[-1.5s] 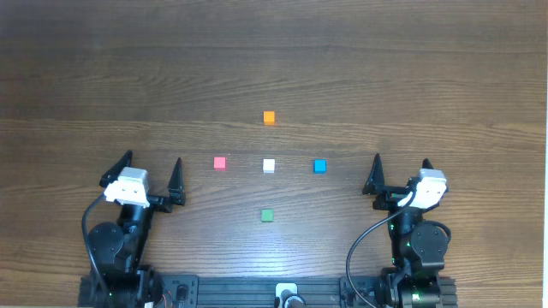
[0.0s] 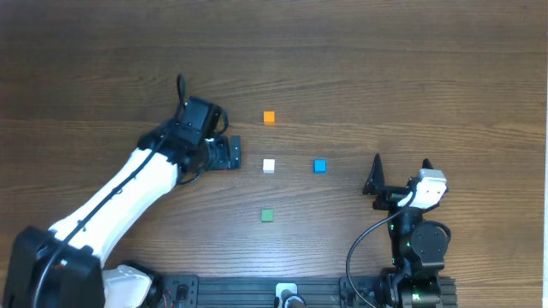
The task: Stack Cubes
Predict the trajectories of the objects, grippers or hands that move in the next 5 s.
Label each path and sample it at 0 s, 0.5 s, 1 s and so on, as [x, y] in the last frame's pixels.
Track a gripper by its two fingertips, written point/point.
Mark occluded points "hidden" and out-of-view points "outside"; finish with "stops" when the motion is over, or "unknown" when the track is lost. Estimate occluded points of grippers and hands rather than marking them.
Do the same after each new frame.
robot's left gripper: [199, 154]/[239, 151] [208, 159]/[244, 157] [207, 160]/[242, 159] [209, 162]/[234, 161] [218, 162]/[225, 162] [234, 147]/[242, 146] [263, 157]/[272, 156] [266, 157]/[274, 157] [268, 160]/[276, 160] [268, 160]/[276, 160] [260, 160]/[284, 160]

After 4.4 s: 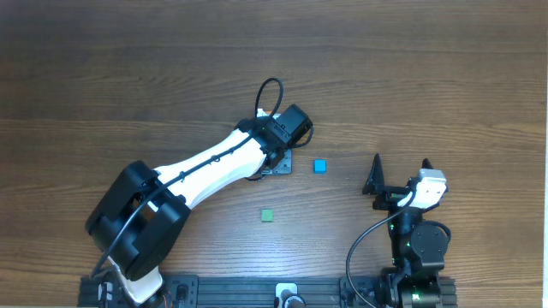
robot's left gripper: [268, 160]/[276, 160] [262, 160]/[282, 160] [265, 113]/[294, 109] [259, 115]/[282, 112] [264, 118]/[280, 117] [267, 117]/[274, 116] [273, 136]/[282, 136] [266, 151]/[275, 151] [266, 155]/[274, 155] stops

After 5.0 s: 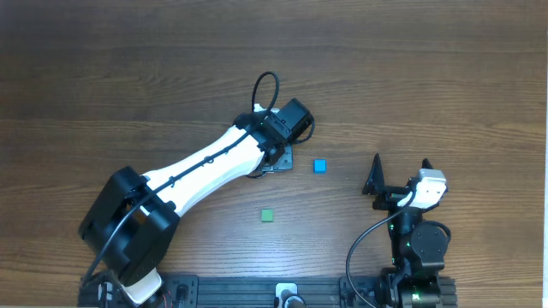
robot's left gripper: [268, 157]/[276, 157] [259, 159]/[284, 158] [234, 122]/[272, 112] [132, 81]/[174, 59] [87, 125]/[136, 113] [113, 140]/[159, 141] [125, 151]/[172, 154] stops
robot's right gripper: [379, 156]/[423, 160] [379, 156]/[423, 160] [379, 156]/[423, 160] [379, 156]/[423, 160] [379, 156]/[423, 160] [379, 156]/[423, 160] [379, 156]/[423, 160] [379, 156]/[423, 160] [379, 156]/[423, 160] [377, 152]/[418, 155] [336, 162]/[367, 151]

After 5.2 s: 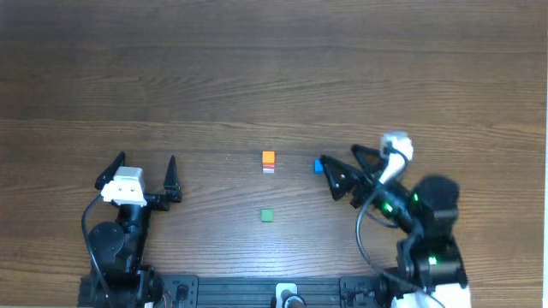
robot's right gripper: [320, 157]/[347, 147] [266, 187]/[298, 178] [253, 205]/[294, 200] [250, 214]/[289, 211] [250, 216]/[288, 215] [253, 217]/[291, 217] [255, 220]/[287, 219] [259, 219]/[278, 219] [263, 218]/[271, 218] [268, 206]/[273, 205] [266, 149]/[271, 149]

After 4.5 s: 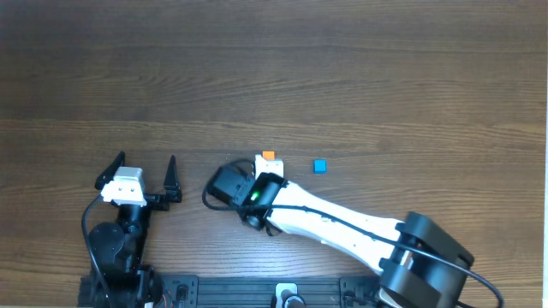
robot's right gripper: [268, 206]/[273, 205] [266, 149]/[271, 149] [265, 156]/[270, 155] [265, 156]/[270, 156] [264, 156]/[270, 156] [264, 157]/[270, 157] [252, 158]/[282, 158] [247, 149]/[289, 148] [295, 139]/[338, 141] [301, 164]/[339, 163] [303, 165]/[337, 163]

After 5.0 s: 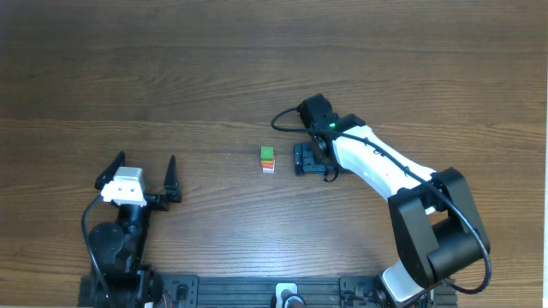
robot's right gripper: [303, 165]/[337, 163] [309, 166]/[327, 166] [312, 166]/[322, 166] [317, 169]/[323, 169] [286, 140]/[293, 140] [268, 150]/[274, 150] [264, 151]/[271, 151] stops

